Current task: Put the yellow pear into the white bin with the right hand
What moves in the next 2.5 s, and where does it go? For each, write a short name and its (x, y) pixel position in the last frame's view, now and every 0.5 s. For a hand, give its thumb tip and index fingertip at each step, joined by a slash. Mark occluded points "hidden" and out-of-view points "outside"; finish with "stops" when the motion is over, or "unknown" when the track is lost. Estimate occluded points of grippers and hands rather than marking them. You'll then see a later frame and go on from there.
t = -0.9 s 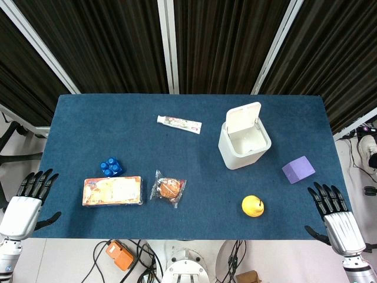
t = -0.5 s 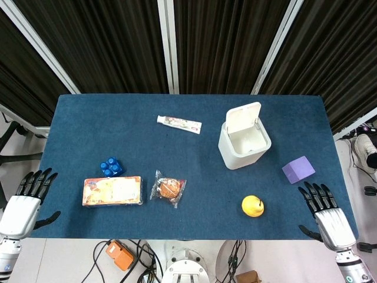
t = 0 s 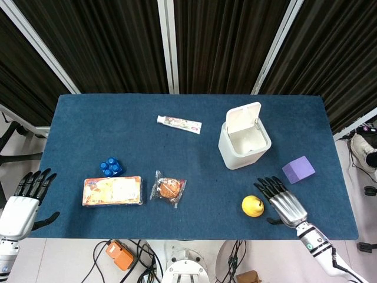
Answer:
yellow pear: (253, 206) (254, 205) (264, 161) (252, 144) (237, 147) (237, 149)
right robot hand: (267, 219)/(254, 184) (260, 216)/(252, 192) (265, 174)/(263, 148) (262, 157)/(262, 123) (278, 177)/(280, 137) (309, 210)/(316, 171)

